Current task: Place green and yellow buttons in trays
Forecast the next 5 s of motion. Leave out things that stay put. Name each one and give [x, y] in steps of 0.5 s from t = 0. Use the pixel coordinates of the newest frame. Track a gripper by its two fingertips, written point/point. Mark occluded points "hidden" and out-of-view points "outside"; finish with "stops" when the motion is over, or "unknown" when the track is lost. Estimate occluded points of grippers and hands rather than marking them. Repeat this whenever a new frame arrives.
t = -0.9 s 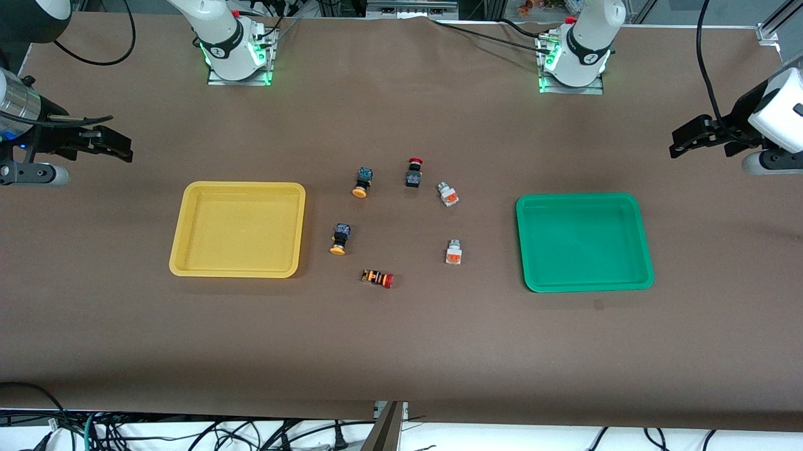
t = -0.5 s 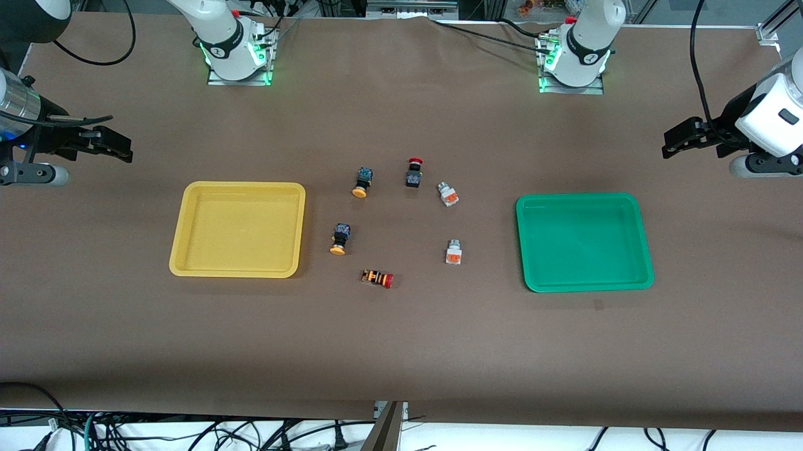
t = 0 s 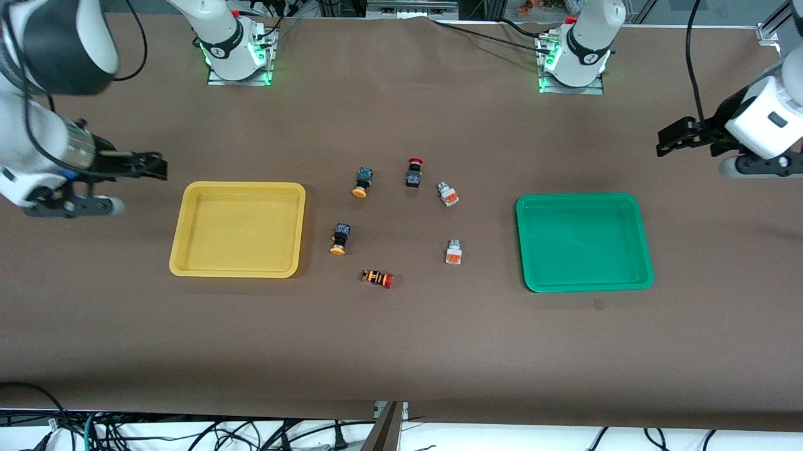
yellow-capped black button: [340, 238] [340, 238] [340, 238] [339, 238] [297, 234] [255, 231] [222, 228] hidden [223, 228] stops
white and orange button: [453, 252] [453, 252] [453, 252] hidden hidden hidden hidden hidden [551, 242] stops
robot's left gripper: [658, 152]/[708, 152] [545, 202]/[588, 208] [451, 236]/[486, 238] [431, 246]/[463, 249] [442, 250]/[456, 252] [493, 234]/[509, 235] [550, 241]/[565, 244] [529, 233]/[561, 238] [450, 206]/[483, 202] [422, 203]/[451, 194] [431, 201]/[461, 192]
robot's right gripper: [118, 177]/[164, 176] [230, 219]/[268, 222] [311, 232]/[344, 237] [322, 236]/[352, 240] [328, 241]/[343, 243] [242, 239]/[258, 238] [212, 230]/[228, 228] [241, 218]/[275, 218] [326, 188]/[358, 194] [349, 184]/[378, 191] [353, 193]/[364, 195]

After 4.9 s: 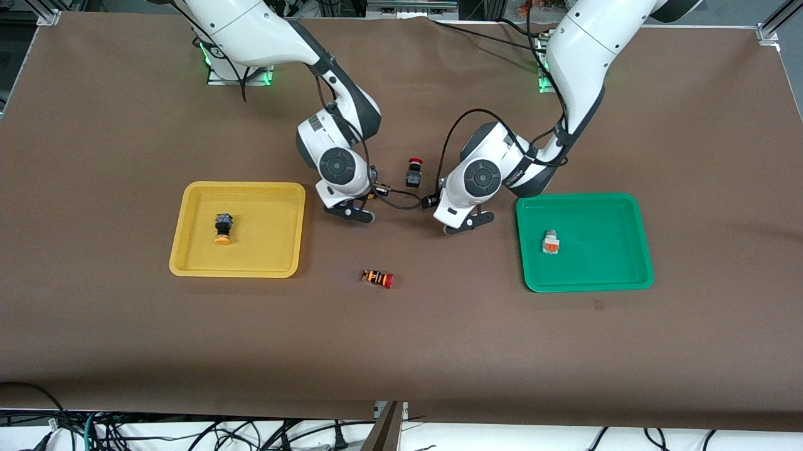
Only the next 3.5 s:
yellow-capped black button: [363, 183] [315, 202] [268, 222] [258, 225] stops
robot's left gripper: [428, 203]/[457, 194] [432, 196]/[459, 188] [442, 198]/[455, 194] [531, 219]/[547, 219] [588, 246]/[603, 249] [581, 255]/[611, 262] [625, 205]/[674, 211] [653, 180]/[704, 183]
robot's right gripper: [360, 187]/[376, 191] [287, 214]/[299, 215] [246, 235]/[265, 234] [202, 233]/[241, 230] [146, 193]/[193, 187] [93, 139]/[144, 135] stops

